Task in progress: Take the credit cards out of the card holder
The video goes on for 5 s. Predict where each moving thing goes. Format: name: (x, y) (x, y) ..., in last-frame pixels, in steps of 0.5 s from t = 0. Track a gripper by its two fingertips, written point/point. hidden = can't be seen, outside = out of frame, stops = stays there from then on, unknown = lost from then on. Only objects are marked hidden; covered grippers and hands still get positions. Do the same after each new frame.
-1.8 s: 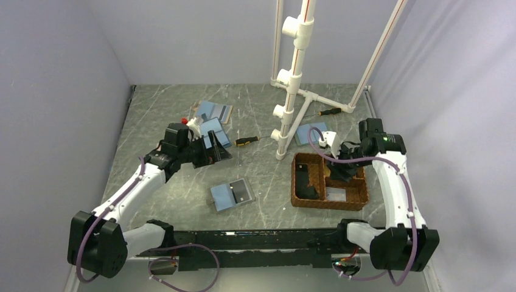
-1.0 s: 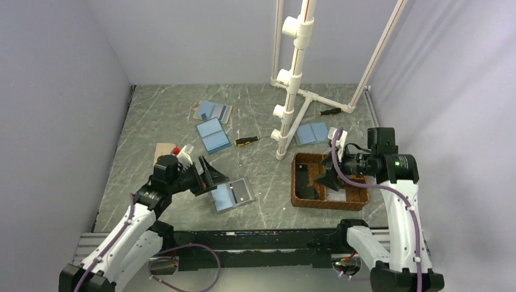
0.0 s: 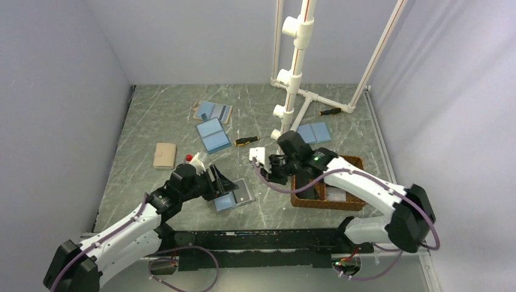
black credit card: (240, 191) (240, 191) (240, 191) (240, 191) (240, 191) (240, 191) (240, 191) (237, 191) (234, 193) (231, 196) (231, 196)
robot's left gripper: (228, 191)/(237, 186) (225, 188)/(232, 183) (226, 189)/(232, 185) (227, 190)/(234, 186) (229, 191)/(235, 187) (230, 192)/(235, 189) (233, 190)/(235, 189) (230, 191)/(230, 191) (228, 191)/(228, 191) (224, 197)/(224, 197) (225, 196)/(225, 196)
robot's right gripper: (263, 180)/(263, 180) (248, 178)/(248, 178) (247, 183)/(247, 183) (247, 186)/(247, 186) (247, 187)/(247, 187) (246, 189)/(246, 189) (247, 189)/(247, 189) (245, 189)/(245, 189) (245, 190)/(245, 190) (245, 185)/(245, 185) (243, 190)/(243, 190)

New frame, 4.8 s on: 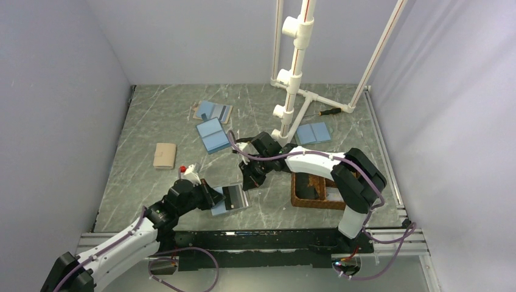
black credit card: (231, 197) (232, 195) (232, 196) (231, 198) (229, 200) (229, 200) (224, 201) (220, 198) (225, 194) (239, 196) (251, 200)
robot's left gripper: (224, 196)/(224, 196) (226, 195)/(226, 195) (227, 196)/(227, 196) (223, 198)/(228, 196) (222, 201)/(226, 198) (224, 200)/(226, 198) (222, 198)/(222, 198) (213, 198)/(213, 198) (220, 192)/(220, 192) (238, 192)/(238, 192) (254, 200)/(254, 200)
robot's right gripper: (244, 189)/(244, 189) (242, 192)/(242, 192) (244, 195)/(244, 195) (242, 195)/(242, 195) (242, 196)/(242, 196) (241, 196)/(241, 196) (241, 195)/(241, 195) (244, 194)/(244, 194) (254, 198)/(252, 195) (269, 197)/(265, 189) (271, 199)/(266, 189)

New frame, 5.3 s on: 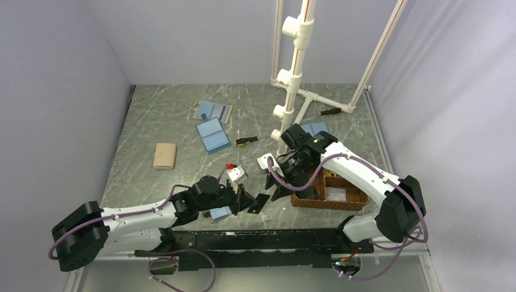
black credit card: (258, 203) (261, 203) (263, 203) (265, 203) (267, 203) (274, 199) (302, 184) (311, 179) (307, 180) stops
robot's left gripper: (257, 201)/(257, 201) (260, 201)/(260, 201) (262, 201)/(262, 201) (264, 203)/(264, 203) (265, 202)/(265, 202) (256, 189)/(265, 202) (236, 189)/(250, 203) (234, 193)/(248, 205) (234, 192)/(249, 205) (227, 193)/(244, 199) (220, 198)/(235, 199)
robot's right gripper: (272, 200)/(266, 190) (274, 203)/(267, 193) (275, 205)/(268, 195) (276, 206)/(269, 196) (272, 203)/(267, 195) (276, 196)/(276, 196) (314, 176)/(314, 176) (316, 179)/(316, 179) (313, 165)/(316, 156) (297, 190)/(294, 176) (268, 199)/(267, 197)

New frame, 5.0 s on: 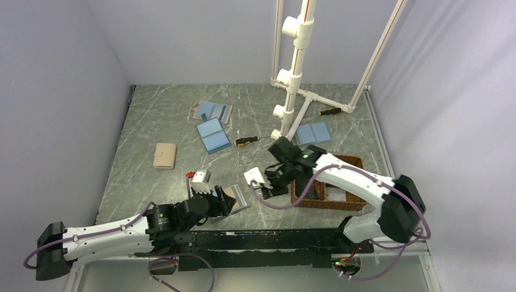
robot's left gripper: (220, 198)/(235, 199) (222, 199)/(230, 198) (224, 198)/(226, 198) (223, 197)/(225, 197) (224, 197)/(224, 197) (225, 197)/(225, 197) (225, 198)/(228, 197) (220, 200)/(235, 197) (221, 201)/(236, 197) (223, 201)/(232, 198) (222, 199)/(222, 199)
robot's right gripper: (264, 198)/(264, 197) (245, 197)/(245, 196) (241, 193)/(242, 192) (242, 193)/(243, 192) (242, 195)/(243, 193) (241, 199)/(242, 198) (239, 202)/(240, 201) (234, 195)/(235, 194) (233, 201)/(233, 199) (232, 202)/(233, 201) (231, 197)/(232, 195)

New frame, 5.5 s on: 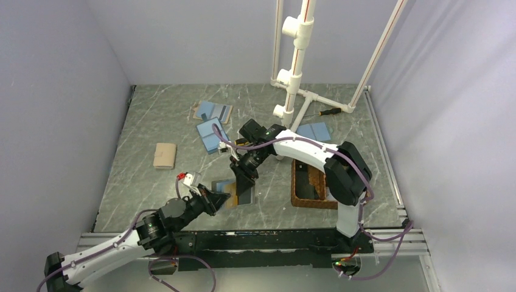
grey card holder with blue sleeves: (233, 192) (234, 191) (235, 190) (235, 191) (235, 192) (234, 193) (233, 194) (213, 202) stops
gold credit card: (232, 194) (233, 193) (235, 191) (234, 192) (233, 193) (234, 194) (235, 194) (238, 198) (247, 204) (278, 194) (320, 179)
robot's left gripper: (229, 193)/(229, 193) (230, 192)/(230, 192) (232, 191)/(232, 191) (232, 190)/(232, 190) (230, 191)/(230, 191) (224, 190)/(229, 192) (224, 194)/(224, 194) (212, 197)/(212, 197) (204, 202)/(204, 202) stops
robot's right gripper: (237, 195)/(236, 191) (239, 194)/(239, 189) (238, 195)/(238, 191) (237, 194)/(237, 192) (238, 194)/(238, 194) (239, 195)/(239, 195) (240, 195)/(240, 195) (244, 197)/(244, 197) (251, 205)/(251, 205) (281, 200)/(281, 200) (329, 179)/(329, 179)

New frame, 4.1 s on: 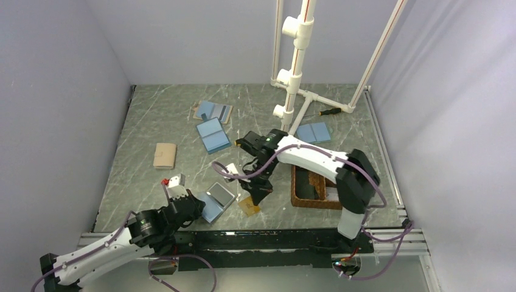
gold credit card: (249, 206) (286, 191) (330, 175) (349, 170) (355, 166) (359, 166) (356, 162) (346, 166) (343, 172) stops
robot's left gripper: (204, 202)/(204, 202) (204, 200)/(204, 200) (205, 199)/(205, 199) (204, 199)/(204, 199) (204, 199)/(204, 199) (204, 199)/(204, 199) (204, 199)/(204, 199) (204, 199)/(204, 199) (204, 199)/(204, 199) (205, 198)/(205, 198) (213, 197)/(213, 197)
robot's right gripper: (255, 205)/(255, 205) (289, 196)/(289, 196) (337, 177)/(337, 177) (355, 169)/(355, 169) (364, 166)/(364, 166) (367, 166)/(367, 166) (364, 160)/(364, 160) (353, 163)/(353, 163) (351, 168)/(350, 165) (343, 161)/(344, 156) (312, 173)/(313, 164)

